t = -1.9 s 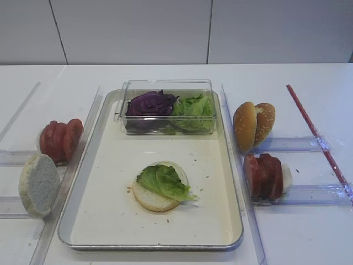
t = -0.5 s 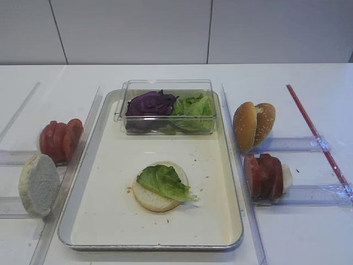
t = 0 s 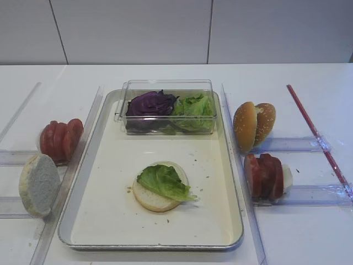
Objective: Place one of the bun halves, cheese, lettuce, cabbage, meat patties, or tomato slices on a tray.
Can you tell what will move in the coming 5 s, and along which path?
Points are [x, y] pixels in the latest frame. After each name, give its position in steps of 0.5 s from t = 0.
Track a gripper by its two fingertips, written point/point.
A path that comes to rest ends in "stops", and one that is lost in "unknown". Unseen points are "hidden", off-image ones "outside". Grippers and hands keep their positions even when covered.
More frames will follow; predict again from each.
black gripper: outside outside outside outside outside [54, 106]/[83, 110] [64, 115]/[91, 119] [67, 124]/[92, 130] [66, 130]/[91, 136] [65, 132]/[88, 139] [65, 132]/[84, 138]

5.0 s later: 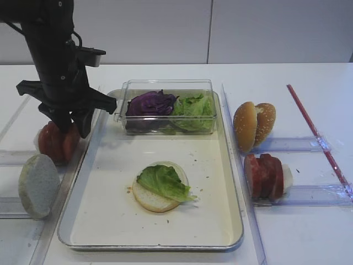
red tomato slice: [72, 141] [72, 141] [72, 141] [72, 141] [72, 141] [70, 137] [67, 127] [73, 117] [85, 117] [109, 136] [132, 123]
black gripper: [65, 132]/[84, 138] [65, 132]/[84, 138] [67, 134]/[80, 138] [70, 134]/[76, 137] [70, 134]/[76, 137] [68, 130]/[74, 133] [64, 119]/[70, 123] [70, 110]/[76, 112] [81, 110]/[88, 112] [105, 132]/[112, 130] [126, 120]/[133, 116]

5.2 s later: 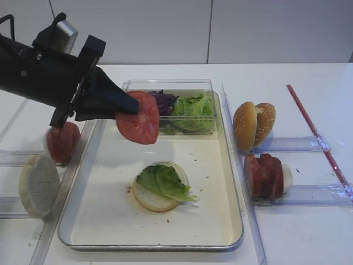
red tomato slice: [138, 118] [157, 145] [162, 162] [162, 175] [160, 179] stops
black gripper: [131, 115]/[138, 110] [150, 143]/[158, 137] [155, 160]/[163, 154] [155, 173]/[163, 167] [149, 177]/[162, 168] [144, 178]/[167, 163] [141, 176]/[166, 159] [134, 169]/[160, 155] [118, 155]/[145, 147] [92, 138]/[121, 135] [63, 121]/[93, 123]

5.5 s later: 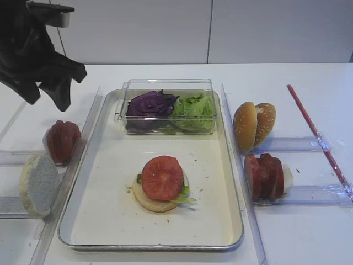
black gripper: [33, 104]/[63, 111] [1, 63]/[29, 70] outside outside outside outside outside outside outside outside outside

